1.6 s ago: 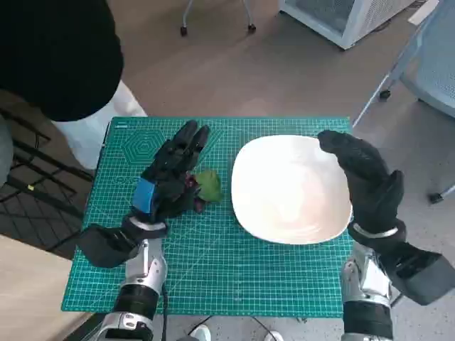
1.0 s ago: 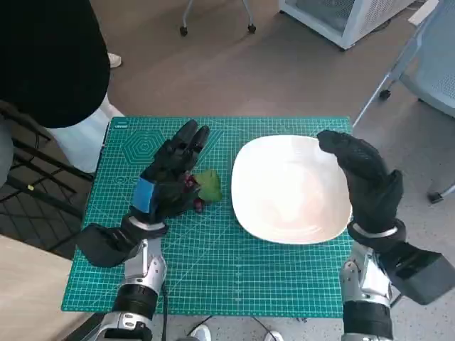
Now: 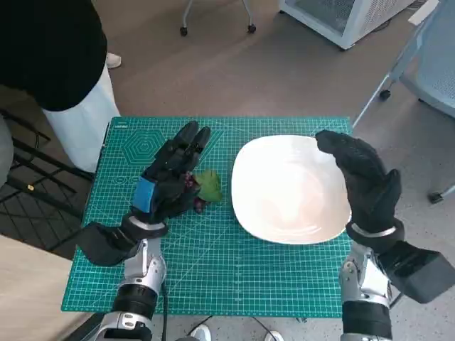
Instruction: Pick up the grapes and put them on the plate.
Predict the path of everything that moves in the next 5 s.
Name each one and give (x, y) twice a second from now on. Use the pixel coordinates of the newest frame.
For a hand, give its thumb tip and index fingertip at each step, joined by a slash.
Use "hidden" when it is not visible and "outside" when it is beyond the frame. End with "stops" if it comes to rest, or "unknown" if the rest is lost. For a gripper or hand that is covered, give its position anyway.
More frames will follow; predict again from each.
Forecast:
bunch of red grapes with green leaf: (186, 190) (186, 190) (186, 190) (186, 190) (186, 190) (186, 190) (186, 190) (187, 188) (189, 187) (190, 185) (195, 181)
left black-gloved robot hand: (198, 189)/(208, 129) (194, 195)/(197, 130) (190, 202)/(187, 132) (186, 207)/(180, 136) (184, 206)/(188, 151) (188, 204)/(195, 157) (194, 203)/(201, 158) (196, 201)/(203, 158) (198, 199)/(204, 157) (200, 197)/(206, 156) (202, 190)/(210, 160)

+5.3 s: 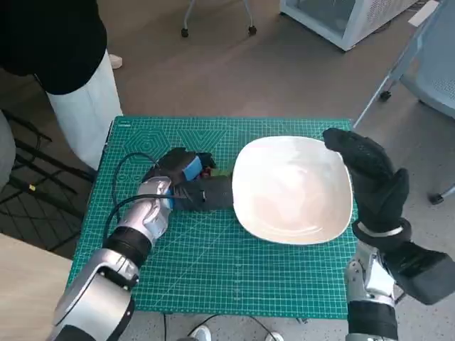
bunch of red grapes with green leaf: (197, 182) (197, 182) (196, 182) (195, 180) (193, 171) (193, 165) (208, 163) (238, 160) (281, 154) (302, 162) (310, 169)
left black-gloved robot hand: (203, 188)/(213, 163) (203, 187)/(212, 165) (202, 187)/(211, 165) (200, 184)/(209, 164) (198, 175)/(205, 153) (197, 169)/(206, 145) (212, 167)/(221, 142) (242, 164)/(251, 138) (285, 157)/(298, 133) (307, 165)/(322, 142) (315, 172)/(331, 148)
right black-gloved robot hand: (404, 170)/(326, 133) (403, 170)/(325, 133) (404, 170)/(324, 133) (404, 169)/(325, 132) (405, 169)/(325, 132) (404, 169)/(324, 132) (405, 168)/(324, 131) (407, 169)/(325, 130) (417, 173)/(334, 131) (426, 178)/(342, 134) (427, 180)/(345, 134)
bystander's bare hand: outside outside outside outside outside outside outside (132, 60)/(142, 72) (183, 63)/(191, 70) (186, 68)/(193, 75) (184, 70)/(190, 79)

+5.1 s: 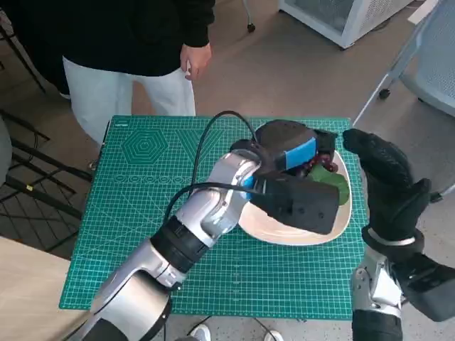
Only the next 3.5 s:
bunch of red grapes with green leaf: (311, 170) (304, 185) (298, 193) (291, 194) stops
left black-gloved robot hand: (316, 173)/(332, 148) (309, 185)/(332, 150) (302, 187)/(335, 138) (292, 177)/(314, 110) (255, 150)/(247, 95) (208, 161)/(200, 105) (196, 175)/(190, 114) (192, 187)/(186, 121)
right black-gloved robot hand: (427, 180)/(346, 134) (421, 180)/(341, 135) (420, 179)/(339, 135) (421, 178)/(339, 134) (419, 176)/(337, 131) (416, 173)/(335, 129) (412, 173)/(331, 129) (409, 173)/(328, 130)
bystander's bare hand: (183, 70)/(189, 80) (186, 67)/(191, 77) (183, 66)/(188, 76) (172, 67)/(177, 76) (113, 64)/(121, 77) outside outside outside

